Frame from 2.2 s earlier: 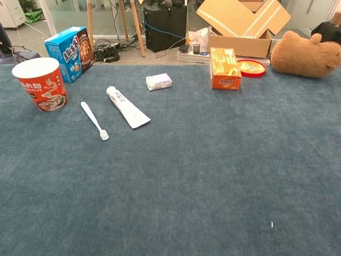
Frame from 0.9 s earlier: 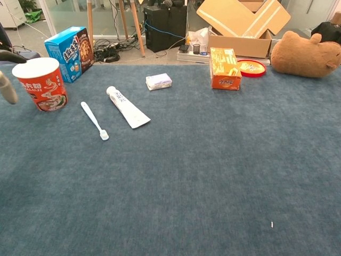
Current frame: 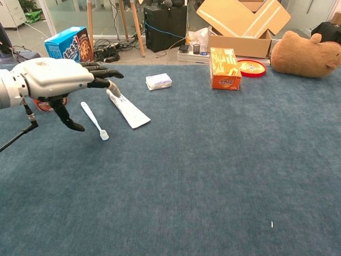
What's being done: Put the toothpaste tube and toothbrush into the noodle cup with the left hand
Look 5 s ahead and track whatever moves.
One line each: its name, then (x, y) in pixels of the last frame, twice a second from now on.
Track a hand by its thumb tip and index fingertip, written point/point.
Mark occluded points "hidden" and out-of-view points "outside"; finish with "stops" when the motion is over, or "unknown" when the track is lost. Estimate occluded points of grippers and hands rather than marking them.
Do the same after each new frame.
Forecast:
five-fingered robot hand: (83, 130)/(118, 95) (95, 117)/(126, 91) (106, 106)/(133, 88) (116, 110)/(142, 94) (119, 114)/(146, 101) (116, 114)/(142, 101) (116, 118)/(140, 106) (116, 118)/(139, 106) (115, 120)/(133, 109) (115, 121)/(134, 111) (118, 122)/(131, 111)

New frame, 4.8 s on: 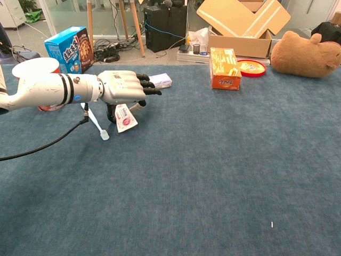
white toothpaste tube: (123, 111) (124, 111) (129, 108) (136, 100) (139, 91) (142, 80) (138, 73) (129, 60) (109, 41) (86, 28) (63, 20)
five-fingered robot hand: (117, 122)/(130, 111) (119, 123)/(132, 111) (126, 121)/(138, 106) (134, 112)/(144, 94) (141, 101)/(147, 80) (145, 87)/(146, 67) (141, 76)/(139, 56) (132, 59)/(127, 39) (114, 40)/(106, 18) (91, 22)/(83, 5) (68, 12)/(60, 0)

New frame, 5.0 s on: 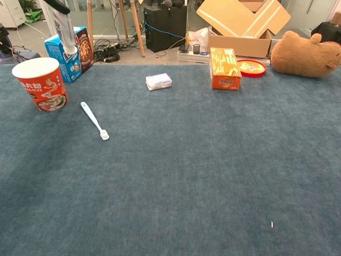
white toothpaste tube: (63, 20) (42, 21) (27, 28) (19, 38) (21, 46) (21, 53) (23, 60) (30, 67) (34, 71) (35, 71) (37, 73)
five-fingered robot hand: (68, 12)/(60, 0) (46, 11)/(37, 0) (32, 20)/(22, 0) (26, 31)/(17, 9) (27, 41)/(19, 19) (27, 48)/(19, 26) (29, 56)/(21, 35) (35, 66)/(28, 46) (40, 71)/(31, 52) (42, 71)/(34, 53) (44, 73)/(35, 55)

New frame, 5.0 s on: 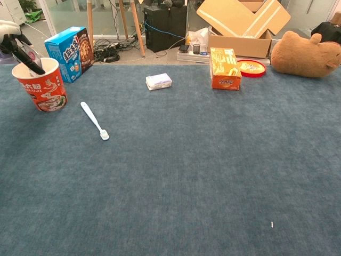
white toothpaste tube: (37, 73) (49, 72) (54, 74) (50, 73) stops
five-fingered robot hand: (44, 73)/(35, 55) (43, 74)/(38, 61) (43, 75)/(39, 62) (42, 73)/(38, 59) (39, 63)/(36, 49) (40, 53)/(41, 35) (48, 83)/(61, 60) (55, 108)/(76, 88) (72, 120)/(94, 104) (85, 126)/(108, 111) (92, 129)/(118, 113)

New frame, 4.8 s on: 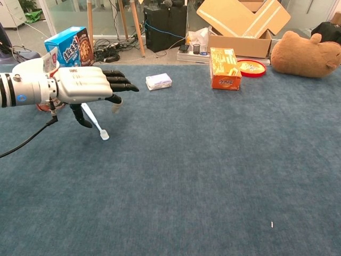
five-fingered robot hand: (91, 127)/(114, 112) (92, 133)/(123, 114) (96, 136)/(129, 115) (102, 138)/(134, 117) (109, 137)/(139, 115) (116, 133)/(144, 110) (123, 126)/(148, 102) (107, 124)/(125, 104) (93, 123)/(106, 107) (92, 127)/(102, 112) (95, 125)/(103, 115)

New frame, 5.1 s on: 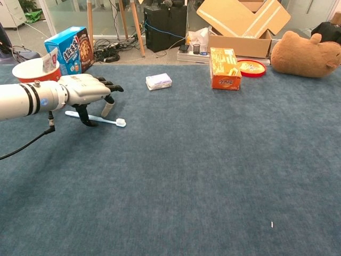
light blue toothbrush: (95, 118) (95, 118) (95, 119) (95, 118) (96, 115) (98, 110) (102, 99) (104, 74) (97, 34) (90, 23) (82, 13)
five-fingered robot hand: (96, 125)/(103, 116) (98, 123)/(103, 117) (99, 123)/(102, 118) (99, 123)/(101, 117) (101, 119)/(103, 112) (103, 113)/(105, 106) (107, 102)/(108, 95) (108, 76)/(107, 70) (101, 33)/(98, 26) (95, 19)/(92, 12) (87, 10)/(83, 3)

